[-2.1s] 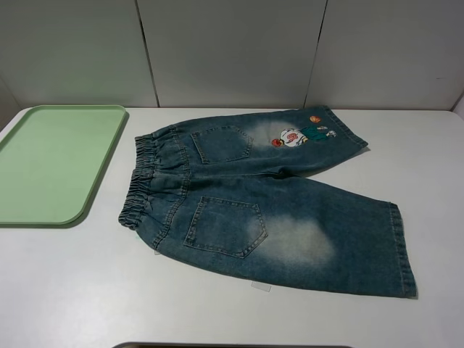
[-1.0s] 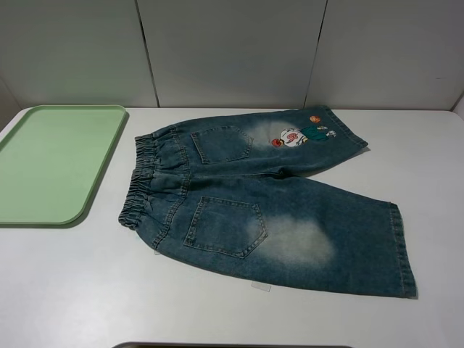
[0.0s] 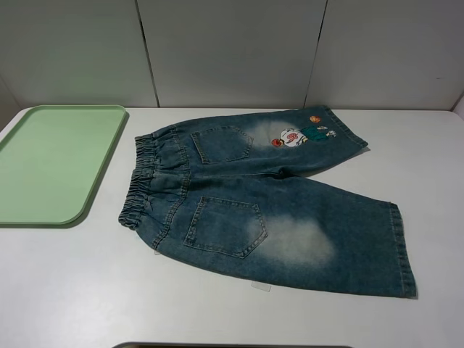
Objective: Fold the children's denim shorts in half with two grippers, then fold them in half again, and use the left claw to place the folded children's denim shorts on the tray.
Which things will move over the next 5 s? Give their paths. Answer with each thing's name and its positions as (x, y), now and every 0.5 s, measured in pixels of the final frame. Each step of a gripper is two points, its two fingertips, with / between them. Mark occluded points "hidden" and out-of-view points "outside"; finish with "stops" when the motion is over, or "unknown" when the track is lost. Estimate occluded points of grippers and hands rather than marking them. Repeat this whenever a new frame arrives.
left gripper: outside outside outside (53, 193)/(44, 112) (81, 208)/(71, 132) (102, 227)/(93, 155) (115, 210)/(107, 141) (124, 212)/(118, 145) (138, 219)/(133, 153) (138, 217)/(133, 151) (139, 219)/(134, 155)
right gripper: outside outside (455, 190)/(463, 186) (411, 221)/(426, 154) (384, 262)/(389, 186) (376, 274)/(374, 204) (377, 291)/(370, 220) (370, 296)/(365, 225) (365, 298)/(362, 229) (359, 281)/(356, 238) (355, 266)/(354, 257)

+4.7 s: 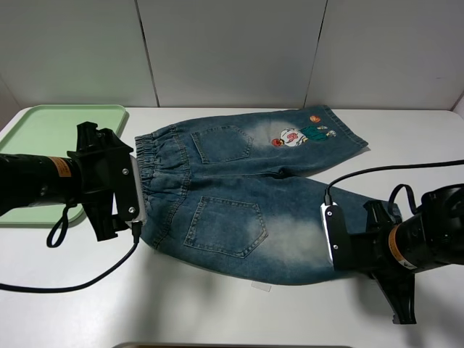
children's denim shorts: (261, 201) (261, 201) (261, 200) (261, 198) (261, 197) (261, 196) (259, 178) (262, 153) (258, 136) (253, 132) (250, 136)
left gripper: (138, 216)/(133, 150) (139, 221)/(135, 159) (147, 230)/(142, 172) (154, 228)/(151, 177) (154, 221)/(152, 205) (160, 222)/(159, 215) (163, 200)/(161, 194) (161, 169)/(160, 163) (145, 129)/(144, 123) (143, 130)/(141, 124) (143, 133)/(142, 127)
right gripper: (355, 267)/(354, 255) (355, 265)/(354, 258) (355, 265)/(354, 258) (355, 265)/(354, 258) (355, 265)/(354, 258) (357, 258)/(355, 250) (356, 205)/(354, 198) (365, 145)/(364, 137) (364, 126)/(365, 119) (338, 112)/(339, 106) (327, 118)/(327, 112)

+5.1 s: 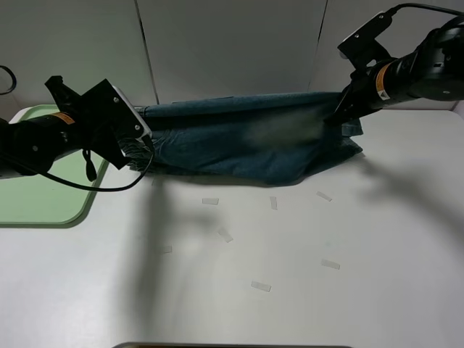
children's denim shorts: (249, 138) (249, 137) (249, 137) (241, 147) stops
left gripper: (144, 133)/(142, 128) (146, 135)/(145, 129) (143, 138)/(140, 125) (112, 110)/(106, 91) (94, 69)/(85, 45) outside outside outside outside outside outside
right gripper: (326, 122)/(326, 116) (332, 120)/(332, 115) (334, 122)/(332, 112) (346, 77)/(336, 67) (356, 53)/(346, 41) outside outside outside outside outside outside

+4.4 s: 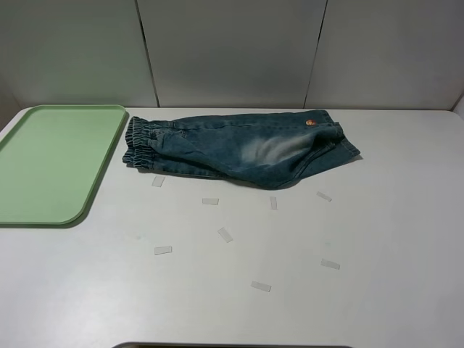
children's denim shorts: (241, 147) (241, 147) (241, 147) (241, 147) (241, 147) (241, 147) (241, 147) (241, 147) (241, 147) (250, 148) (275, 152)
right gripper: outside outside outside (408, 39)/(457, 26) (380, 73)/(425, 64) (350, 108)/(392, 104) (330, 131)/(369, 130) (325, 134)/(362, 134) (321, 138)/(355, 139) (329, 142)/(358, 142) (361, 144)/(378, 144)

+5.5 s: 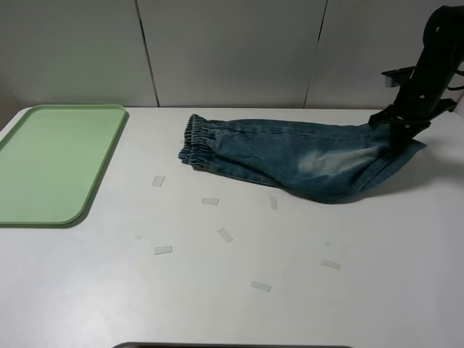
children's denim shorts: (301, 156) (303, 154) (292, 150) (281, 151) stops
right gripper: (394, 147)/(398, 146) (362, 117)/(367, 117) (307, 99)/(313, 100) (271, 108)/(281, 110) (217, 101)/(259, 106) (263, 110)/(308, 104) (348, 115)/(379, 108) (448, 118)/(460, 114) outside outside outside

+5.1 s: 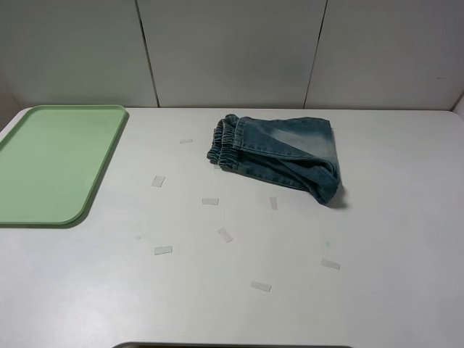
left gripper: outside outside outside outside outside outside outside outside (54, 196)/(14, 203) (134, 130)/(94, 138) (181, 90)/(148, 105)

